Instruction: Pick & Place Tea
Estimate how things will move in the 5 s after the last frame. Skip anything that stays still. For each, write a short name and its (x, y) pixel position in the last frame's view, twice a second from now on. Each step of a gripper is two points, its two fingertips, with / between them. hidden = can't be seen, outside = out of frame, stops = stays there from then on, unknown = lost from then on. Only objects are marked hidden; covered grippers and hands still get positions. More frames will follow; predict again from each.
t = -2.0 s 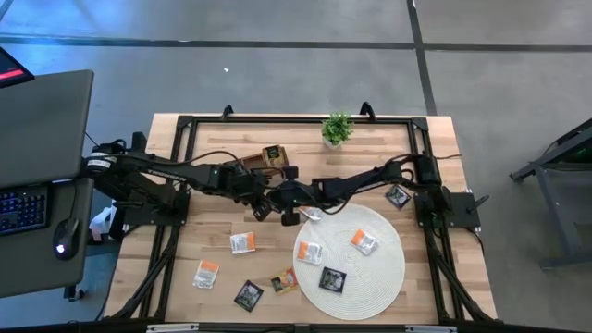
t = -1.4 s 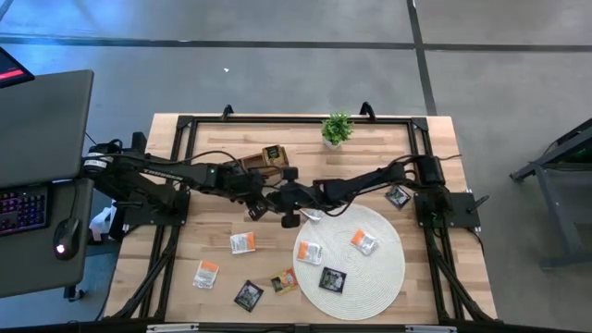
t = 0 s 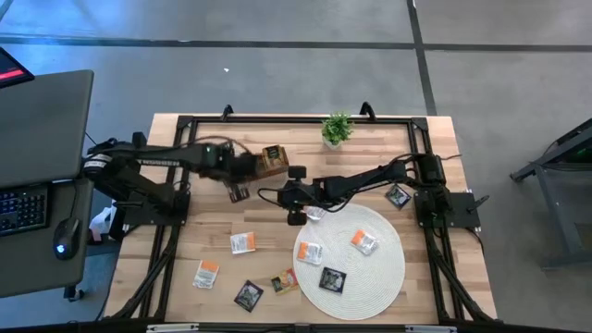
yellow-green tea packet: (262, 164) (268, 155) stops
black tea packet: (398, 196) (398, 196) (398, 196) (398, 196) (398, 196) (398, 196) (398, 196) (400, 196) (391, 196) (350, 192) (288, 180)
robot's left gripper: (240, 171)/(240, 171) (231, 169)/(231, 169) (233, 167)/(234, 169) (226, 155)/(230, 165) (259, 187)/(260, 198) (261, 183)/(263, 195) (264, 182)/(265, 193) (264, 183)/(266, 194) (264, 183)/(266, 194) (258, 184)/(261, 195) (232, 174)/(237, 184)
robot's right gripper: (282, 198)/(282, 191) (282, 198)/(283, 191) (282, 199)/(282, 191) (282, 199)/(282, 191) (304, 196)/(304, 188) (376, 204)/(374, 196) (398, 201)/(396, 190) (397, 199)/(394, 188) (390, 194)/(389, 194) (342, 189)/(342, 189) (278, 178)/(278, 178)

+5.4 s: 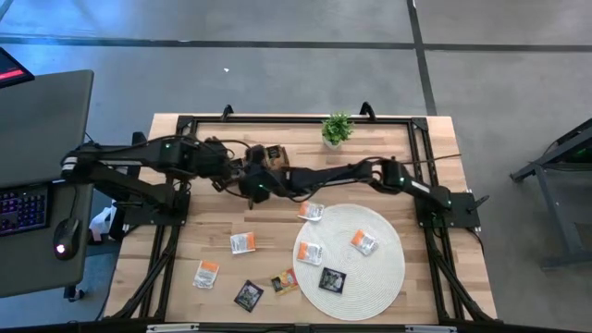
robot's left gripper: (214, 153)/(222, 162) (209, 153)/(218, 163) (209, 154)/(218, 163) (209, 155)/(218, 164) (209, 155)/(218, 164) (210, 155)/(218, 164) (230, 194)/(234, 204) (246, 256)/(244, 268) (235, 286)/(234, 298) (235, 290)/(239, 300) (234, 294)/(239, 302)
robot's right gripper: (242, 167)/(242, 167) (234, 170)/(234, 170) (230, 167)/(230, 167) (230, 162)/(230, 162) (230, 167)/(230, 165) (231, 166)/(231, 159) (256, 155)/(255, 148) (285, 186)/(285, 185) (260, 265)/(260, 265) (253, 293)/(253, 293) (253, 290)/(253, 290)

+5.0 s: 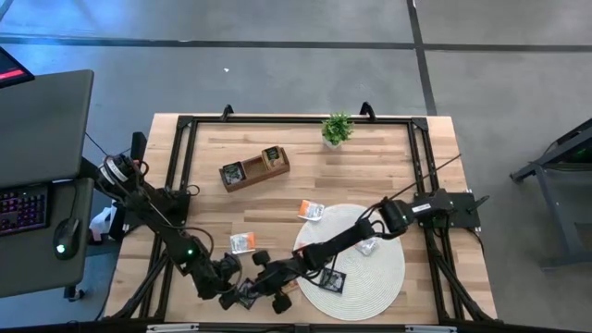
black tea packet: (247, 294) (249, 265) (246, 261) (246, 263) (250, 267) (251, 269) (251, 269) (251, 269) (255, 268) stops
robot's left gripper: (234, 294)/(239, 302) (244, 279)/(250, 284) (239, 262)/(247, 265) (240, 259)/(248, 263) (241, 264)/(249, 268) (240, 273)/(248, 277) (244, 275)/(252, 279) (247, 273)/(251, 274) (249, 270)/(250, 271) stops
robot's right gripper: (253, 290)/(253, 290) (261, 258)/(261, 258) (257, 260)/(257, 260) (256, 265)/(256, 265) (266, 259)/(266, 259) (270, 263)/(270, 263) (264, 274)/(264, 274) (261, 273)/(261, 273) (260, 271)/(260, 271) (275, 267)/(275, 267) (275, 269)/(275, 269)

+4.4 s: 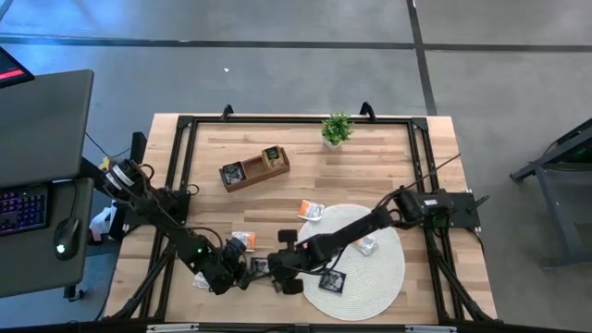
robot's left gripper: (250, 269)/(251, 270) (251, 268)/(252, 269) (251, 267)/(252, 268) (251, 268)/(256, 274) (256, 264)/(261, 269) (255, 263)/(257, 264) (256, 254)/(256, 254) (224, 201)/(224, 201) (227, 174)/(227, 174) (232, 176)/(232, 176) (230, 169)/(233, 174)
robot's right gripper: (278, 264)/(278, 264) (274, 269)/(274, 269) (277, 270)/(277, 270) (278, 272)/(278, 272) (272, 275)/(272, 275) (274, 274)/(274, 274) (277, 265)/(277, 265) (299, 216)/(299, 216) (308, 211)/(308, 211) (316, 230)/(316, 230) (326, 249)/(326, 249)

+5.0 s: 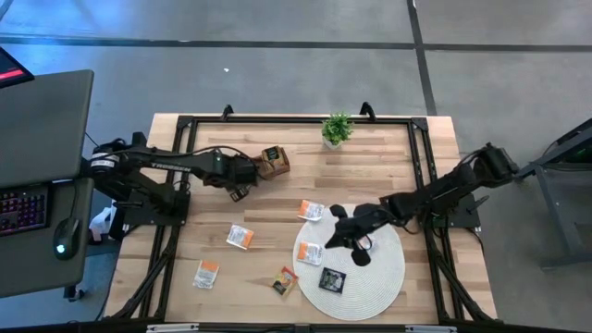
black tea packet: (332, 279) (332, 279) (332, 279) (331, 279) (330, 276) (297, 233) (254, 180) hidden hidden hidden hidden
robot's left gripper: (230, 169)/(233, 174) (236, 151)/(242, 158) (245, 151)/(251, 159) (246, 154)/(252, 162) (246, 154)/(252, 162) (242, 147)/(248, 154) stops
robot's right gripper: (326, 249)/(326, 249) (327, 260)/(326, 258) (327, 285)/(320, 276) (327, 278)/(321, 270) (324, 272)/(324, 271) (292, 223)/(292, 223) (253, 175)/(253, 175) (231, 170)/(231, 170) (231, 170)/(231, 169) (229, 168)/(229, 167) (231, 175)/(230, 169)

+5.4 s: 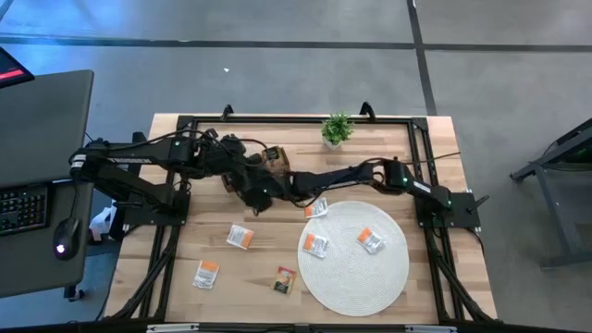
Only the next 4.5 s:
white and orange tea packet: (315, 207) (315, 207) (315, 207) (315, 207) (309, 210) (307, 211) (307, 211) (304, 210) (301, 206) (269, 177)
robot's right gripper: (241, 181)/(240, 175) (321, 163)/(321, 155) (339, 189)/(343, 184) (330, 201)/(334, 197) (318, 203)/(320, 201) (309, 203)/(311, 199) (313, 210)/(317, 204) (316, 210)/(320, 203) (306, 202)/(306, 201) (264, 171)/(264, 171)

